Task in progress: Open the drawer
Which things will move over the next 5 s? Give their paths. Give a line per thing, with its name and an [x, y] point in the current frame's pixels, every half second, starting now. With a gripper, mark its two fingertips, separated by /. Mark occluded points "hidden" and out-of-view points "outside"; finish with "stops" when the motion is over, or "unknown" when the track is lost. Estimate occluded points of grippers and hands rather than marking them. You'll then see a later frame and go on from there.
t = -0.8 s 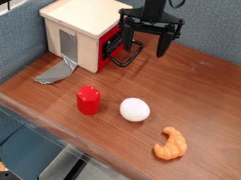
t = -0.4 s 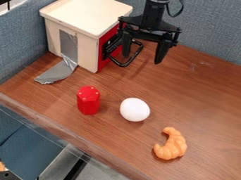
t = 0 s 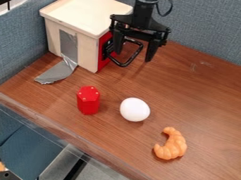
wooden drawer with red front: [90, 35] [90, 35] [90, 35] [90, 35] [90, 35] [90, 35] [90, 35] [94, 36] [102, 39] [110, 43] [119, 46]
black robot gripper: [117, 54]/[148, 62] [112, 51]/[140, 59] [118, 58]/[145, 67] [120, 58]/[145, 67] [122, 58]/[145, 68] [124, 60]/[142, 68] [127, 64]/[135, 67] [132, 66]/[140, 69] [142, 71]/[150, 74] [151, 76]/[159, 79] [162, 80]/[170, 83]

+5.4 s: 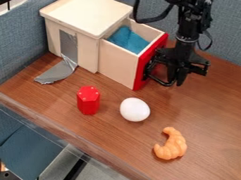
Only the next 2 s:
wooden drawer with red front: [126, 49] [130, 50] [131, 50] [132, 51] [133, 51]
black robot gripper: [171, 83]/[179, 86] [175, 81]/[184, 83] [177, 82]/[186, 84] [175, 84]/[190, 88] [171, 86]/[198, 93]

